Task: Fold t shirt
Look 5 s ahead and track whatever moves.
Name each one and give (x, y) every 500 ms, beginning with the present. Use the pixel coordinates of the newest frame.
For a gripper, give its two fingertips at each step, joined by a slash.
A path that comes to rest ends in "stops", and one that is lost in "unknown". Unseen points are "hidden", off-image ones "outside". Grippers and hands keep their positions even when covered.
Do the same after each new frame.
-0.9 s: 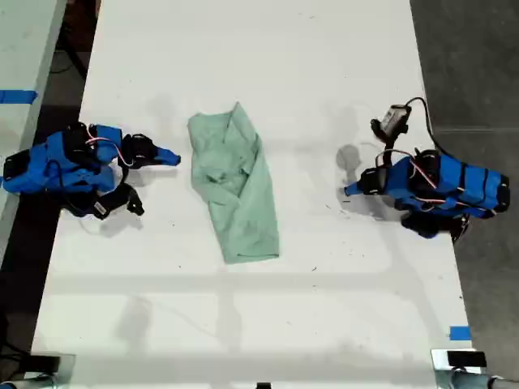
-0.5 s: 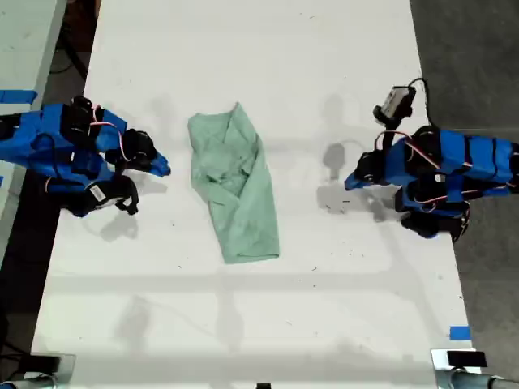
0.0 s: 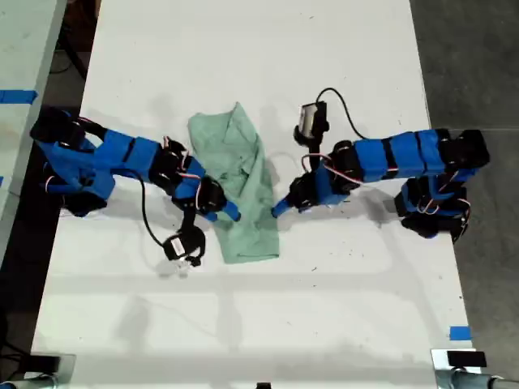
green t-shirt: (236, 184) (238, 186) (239, 189) (240, 192) (243, 189) (247, 181) stops
robot's left gripper: (227, 221)/(241, 220) (238, 262)/(242, 262) (237, 265)/(238, 265) (217, 266)/(218, 266) (227, 162)/(227, 162) (215, 115)/(235, 112) (160, 150)/(160, 149) (174, 207)/(176, 207) (182, 181)/(183, 182) stops
robot's right gripper: (297, 208)/(279, 208) (284, 228)/(265, 232) (269, 255)/(266, 255) (261, 263)/(260, 264) (268, 172)/(267, 172) (309, 122)/(277, 119) (354, 174)/(353, 174) (353, 219)/(343, 221) (351, 220)/(348, 226) stops

